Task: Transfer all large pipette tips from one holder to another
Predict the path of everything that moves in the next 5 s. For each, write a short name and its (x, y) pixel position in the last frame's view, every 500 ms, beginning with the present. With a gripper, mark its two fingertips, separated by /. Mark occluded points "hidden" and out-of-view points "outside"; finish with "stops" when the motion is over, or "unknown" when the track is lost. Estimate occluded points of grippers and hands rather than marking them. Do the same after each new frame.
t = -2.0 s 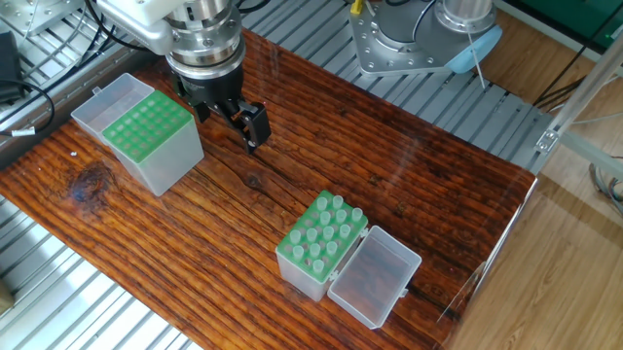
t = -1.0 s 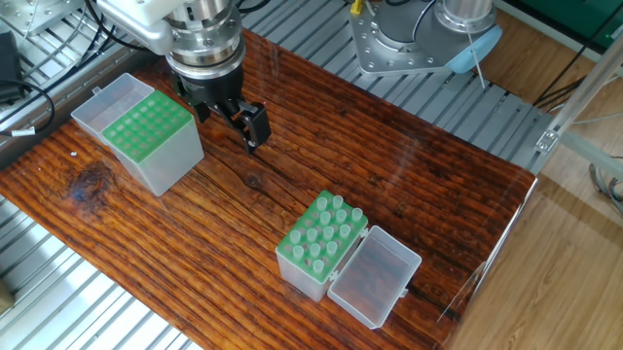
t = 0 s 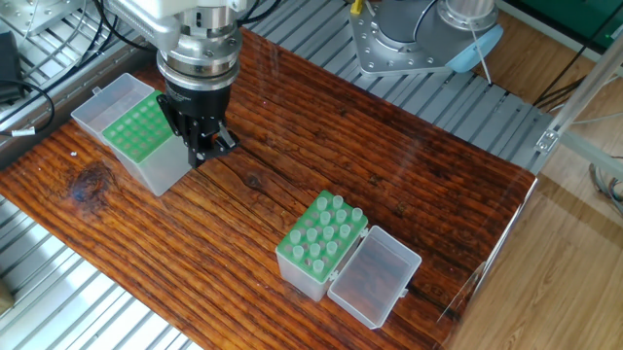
gripper: (200, 162)/(199, 162) (204, 163)/(204, 163) (221, 158)/(220, 157) (237, 159)/(236, 158) (232, 148)/(231, 147) (219, 181)/(218, 181) (245, 147)/(245, 147) (252, 139)/(252, 139) (265, 148)/(264, 148) (268, 150)/(267, 150) (269, 153)/(269, 153)

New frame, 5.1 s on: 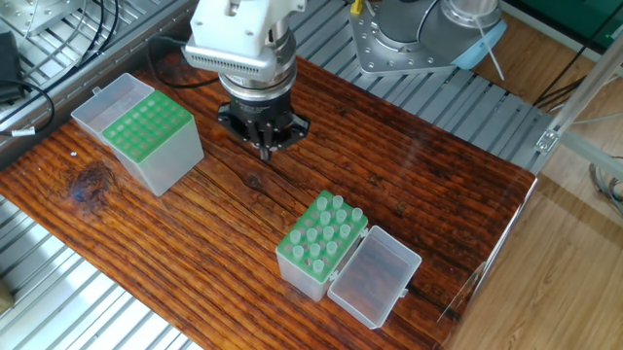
gripper: (269, 153)/(268, 153) (259, 143)/(258, 143) (267, 161)/(266, 161) (281, 181)/(278, 180) (308, 198)/(296, 196) (312, 202)/(299, 200) (319, 208)/(297, 203) (326, 197)/(304, 192) (333, 200)/(311, 195) stops

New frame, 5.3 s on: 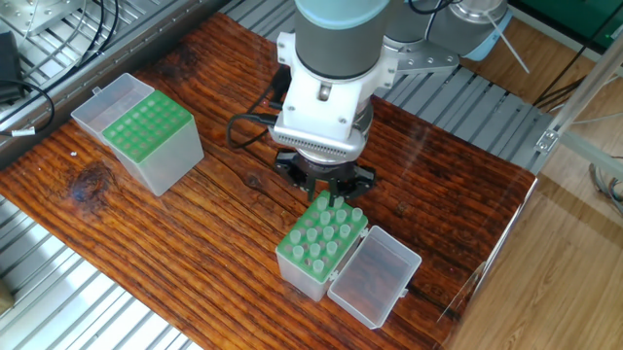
gripper: (336, 198)/(314, 193) (334, 195)/(312, 191) (334, 191)/(312, 192) (329, 189)/(308, 194) (335, 194)/(313, 201) (335, 191)/(313, 200) (335, 189)/(314, 200) (331, 186)/(312, 199) (331, 193)/(311, 207) stops

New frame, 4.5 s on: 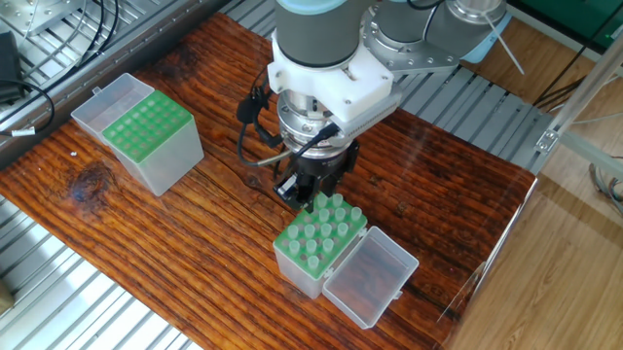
large clear pipette tip: (322, 217) (322, 217) (322, 217) (323, 217) (323, 217) (322, 217) (320, 217) (318, 216) (317, 214) (315, 208) (314, 203)
gripper: (330, 191)/(311, 206) (332, 192)/(312, 206) (334, 189)/(315, 203) (336, 189)/(318, 202) (335, 191)/(320, 202) (330, 195)/(320, 202) (323, 198)/(319, 201) (320, 199)/(319, 199) (322, 196)/(321, 197) (317, 188)/(317, 188) (317, 181)/(316, 182)

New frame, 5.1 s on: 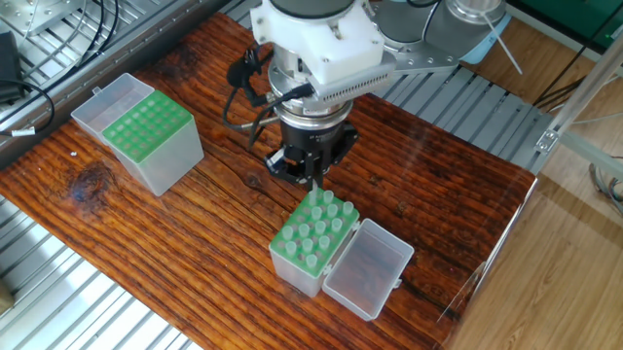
large clear pipette tip: (313, 202) (314, 196) (314, 193) (314, 193) (311, 196) (306, 200) (303, 201) (301, 201) (298, 201) (291, 198) (289, 196)
gripper: (317, 181)/(316, 182) (318, 175)/(318, 175) (319, 169)/(319, 170) (320, 167)/(319, 167) (317, 171)/(316, 172) (312, 176)/(311, 177) (310, 178)/(309, 178) (309, 179)/(308, 179) (306, 178)/(305, 179) (297, 175)/(296, 175) (294, 174)/(293, 174)

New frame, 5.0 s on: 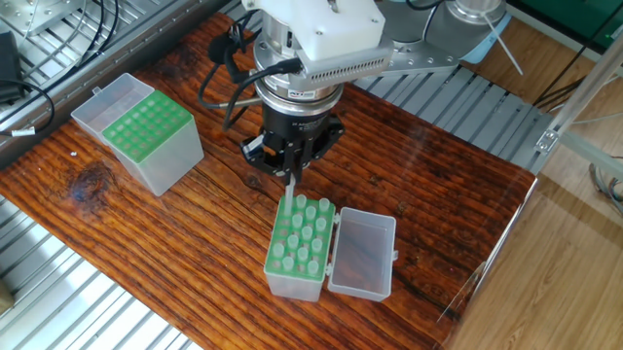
large clear pipette tip: (289, 196) (290, 194) (291, 191) (291, 187) (292, 181) (293, 173) (275, 159) (259, 151) (244, 145) (228, 139) (223, 129)
gripper: (294, 173)/(293, 174) (295, 171)/(294, 171) (296, 167)/(295, 167) (296, 161)/(295, 161) (297, 155)/(297, 155) (297, 144)/(296, 145) (284, 128)/(283, 129) (246, 110)/(245, 110) (228, 103)/(227, 104) (234, 100)/(233, 101) (233, 97)/(232, 97)

